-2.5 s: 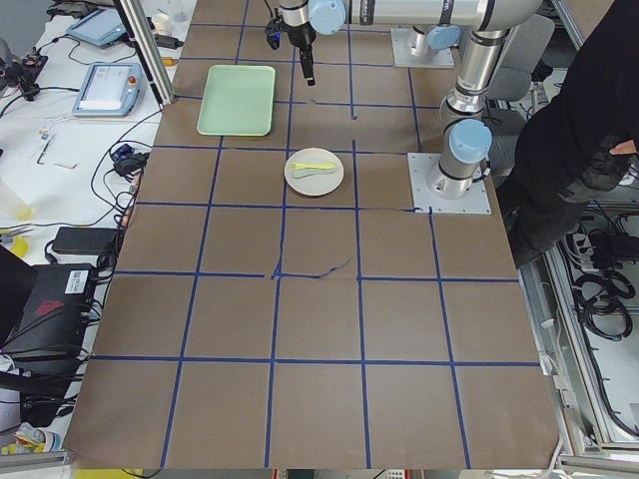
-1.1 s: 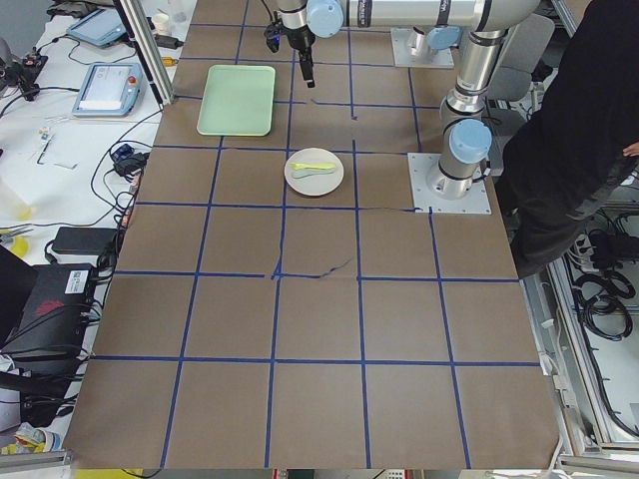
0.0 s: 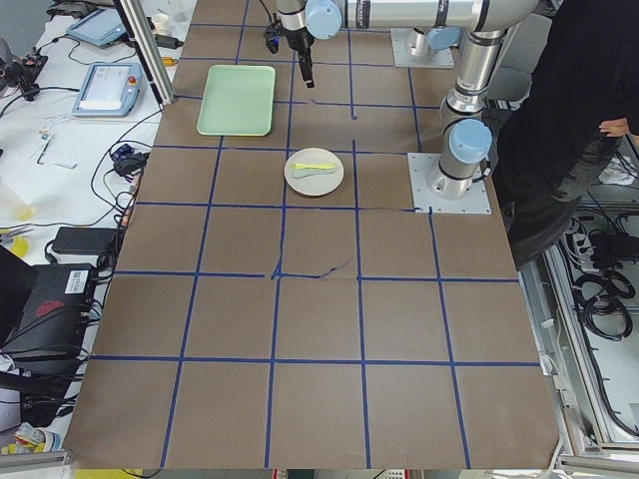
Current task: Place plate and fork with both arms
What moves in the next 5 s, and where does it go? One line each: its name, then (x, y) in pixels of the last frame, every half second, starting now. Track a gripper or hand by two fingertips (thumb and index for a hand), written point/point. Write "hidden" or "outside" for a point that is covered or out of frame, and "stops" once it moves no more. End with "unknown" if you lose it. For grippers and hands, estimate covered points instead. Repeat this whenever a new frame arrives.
round white plate: (313, 172) (313, 172) (313, 172) (313, 172) (313, 172) (313, 172) (312, 171) (308, 169) (305, 167) (292, 151) (270, 125)
person's hand: (606, 122)/(599, 128) (600, 120)/(593, 126) (598, 118)/(591, 124) stops
robot's left gripper: (311, 88)/(309, 70) (311, 88)/(309, 70) (310, 88)/(309, 69) (303, 105)/(299, 86) (300, 166)/(295, 144) (312, 197)/(309, 175) (321, 201)/(320, 185) (320, 200)/(320, 196) (311, 197)/(311, 196) (297, 182)/(297, 180) (272, 147)/(272, 146)

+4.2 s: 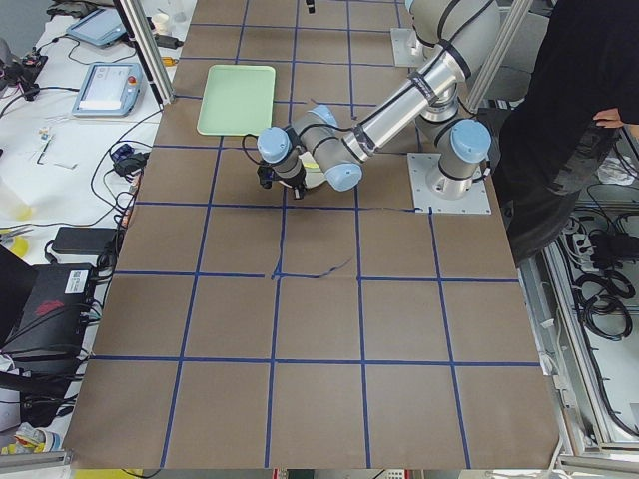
round white plate: (304, 166) (282, 139) (260, 113) (242, 94) stops
yellow plastic fork: (303, 163) hidden hidden hidden hidden hidden hidden hidden hidden (238, 89) (238, 89)
robot's left gripper: (305, 191)/(305, 189) (287, 171)/(287, 169) (261, 127)/(261, 126) (244, 112)/(244, 111) (243, 113)/(242, 111) (245, 113)/(245, 112) (239, 116)/(238, 100) (242, 141)/(246, 121) (253, 154)/(258, 134) (263, 154)/(267, 133) (263, 154)/(268, 134)
robot's right gripper: (310, 14)/outside (310, 14)/outside (310, 15)/(309, 0) (310, 16)/(309, 1) (309, 16)/(308, 1) (308, 16)/(306, 2) (293, 19)/(292, 4) (259, 36)/(259, 23) (242, 66)/(243, 58) (239, 83)/(240, 76) (240, 90)/(240, 83)

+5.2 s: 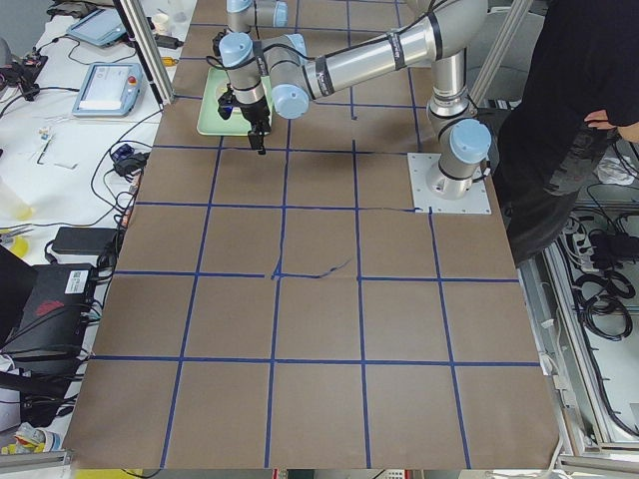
person's hand: (593, 114)/(585, 120) (593, 114)/(585, 120) (593, 114)/(585, 120) (593, 114)/(585, 120) (593, 114)/(585, 120) (593, 114)/(585, 120) (593, 114)/(585, 120) (593, 114)/(585, 121) (600, 118)/(592, 125) (612, 125)/(602, 131) (621, 131)/(611, 137)
robot's left gripper: (263, 155)/(268, 134) (264, 155)/(268, 135) (264, 156)/(268, 135) (263, 156)/(268, 135) (263, 155)/(268, 134) (263, 154)/(268, 133) (264, 153)/(268, 133) (265, 143)/(269, 123) (281, 109)/(282, 91) (293, 83)/(293, 65) (289, 85)/(288, 67)
robot's right gripper: (240, 91)/(241, 85) (241, 94)/(242, 87) (242, 94)/(242, 89) (241, 89)/(242, 88) (236, 70)/(236, 69) (244, 75)/(244, 74) (246, 73)/(246, 66) (257, 50)/(257, 36) (284, 22)/(283, 8) (297, 12)/outside (302, 1)/outside

